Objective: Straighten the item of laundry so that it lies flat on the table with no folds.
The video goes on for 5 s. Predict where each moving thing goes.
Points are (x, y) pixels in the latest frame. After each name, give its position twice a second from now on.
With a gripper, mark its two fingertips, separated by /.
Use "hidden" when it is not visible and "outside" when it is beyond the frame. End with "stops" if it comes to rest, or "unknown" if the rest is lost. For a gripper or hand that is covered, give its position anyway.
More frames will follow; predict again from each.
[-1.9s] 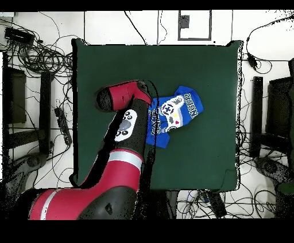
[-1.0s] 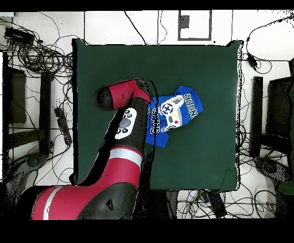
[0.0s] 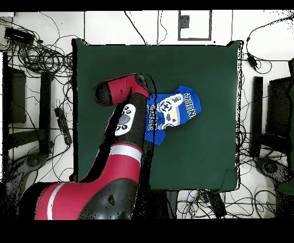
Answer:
blue printed T-shirt: (162, 112) (162, 112) (162, 112) (162, 112) (160, 110) (156, 102) (153, 99) stops
gripper: (140, 91)/(140, 91) (140, 91)/(140, 91) (140, 92)/(140, 92) (139, 97)/(139, 97) (136, 90)/(136, 90) (132, 81)/(132, 81) (128, 80)/(128, 80) (127, 78)/(130, 84) (127, 77)/(130, 84) (126, 65)/(130, 74) (132, 48)/(135, 59)

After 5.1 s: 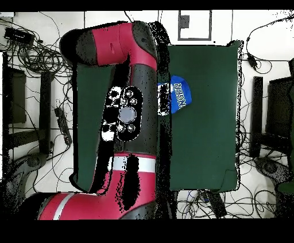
gripper: (133, 47)/(137, 58) (148, 54)/(151, 64) (170, 56)/(173, 67) (187, 51)/(190, 62) (183, 56)/(186, 66) (182, 66)/(185, 75) (181, 72)/(184, 82) (180, 79)/(183, 88) (180, 90)/(183, 99) (182, 98)/(184, 107) (182, 96)/(184, 105)

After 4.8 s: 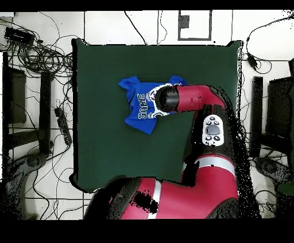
blue printed T-shirt: (153, 99) (153, 99) (153, 100) (151, 101) (152, 102) (155, 102) (157, 102) (160, 92) (163, 83) stops
gripper: (182, 97)/(184, 105) (179, 97)/(181, 106) (173, 96)/(175, 104) (174, 106)/(174, 106) (180, 105)/(180, 105) (186, 97)/(186, 97) (188, 95)/(188, 95) (186, 70)/(186, 70) (187, 44)/(187, 44) (176, 44)/(176, 44) (179, 53)/(179, 53)

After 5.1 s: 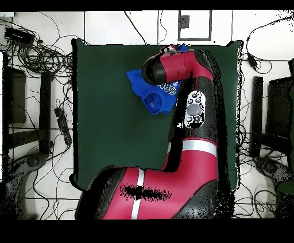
gripper: (180, 53)/(180, 53) (180, 54)/(181, 56) (177, 51)/(183, 59) (178, 51)/(183, 59) (184, 48)/(190, 58) (184, 53)/(189, 63) (178, 63)/(184, 72) (175, 67)/(181, 74) (178, 77)/(183, 84) (181, 79)/(186, 86) (184, 79)/(189, 86)

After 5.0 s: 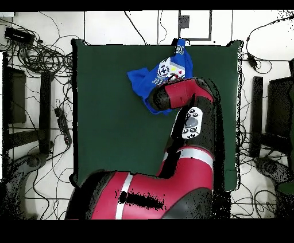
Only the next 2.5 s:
gripper: (184, 79)/(189, 86) (197, 72)/(202, 80) (200, 67)/(205, 76) (193, 70)/(198, 79) (180, 77)/(186, 84) (178, 84)/(184, 91)

